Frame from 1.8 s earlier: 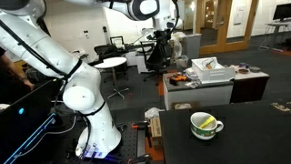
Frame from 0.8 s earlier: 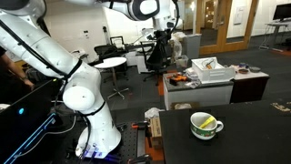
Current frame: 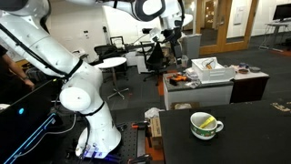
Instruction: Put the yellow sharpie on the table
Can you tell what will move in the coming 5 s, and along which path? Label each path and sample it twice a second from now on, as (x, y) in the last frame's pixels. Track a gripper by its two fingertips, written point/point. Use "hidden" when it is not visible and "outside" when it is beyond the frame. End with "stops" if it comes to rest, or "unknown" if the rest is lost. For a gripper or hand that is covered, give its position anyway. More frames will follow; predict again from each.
gripper: (180, 64)/(176, 57) (188, 73)/(184, 65) (192, 86)/(188, 77) (198, 95)/(192, 86) (201, 103)/(194, 92) (202, 103)/(195, 93) (203, 107)/(196, 97) (203, 113)/(196, 102) (207, 120)/(201, 108) (209, 119)/(202, 108) (210, 122)/(202, 111)

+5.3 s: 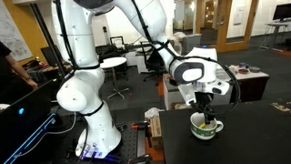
yellow sharpie marker: (206, 123) (206, 123) (206, 123) (206, 122) (206, 123) (207, 123) (207, 122) (206, 120) (203, 115) (206, 112) (210, 117)
gripper: (208, 124)/(201, 114) (203, 126)/(198, 118) (203, 124)/(200, 119) (205, 126)/(200, 117) (209, 124)/(207, 120) (212, 123)/(209, 119) (213, 122)/(211, 119) (213, 118)/(211, 115) (208, 113)/(207, 110) (211, 107)/(210, 104) (215, 113)/(214, 110)

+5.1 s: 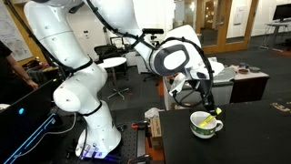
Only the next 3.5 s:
yellow sharpie marker: (210, 118) (208, 129) (206, 137) (212, 152) stops
gripper: (215, 114)/(215, 111) (212, 127)/(212, 124) (212, 137)/(212, 133) (216, 141)/(218, 129) (219, 137)/(221, 121) (212, 121)/(212, 108) (204, 108)/(200, 96) (202, 106)/(198, 95)

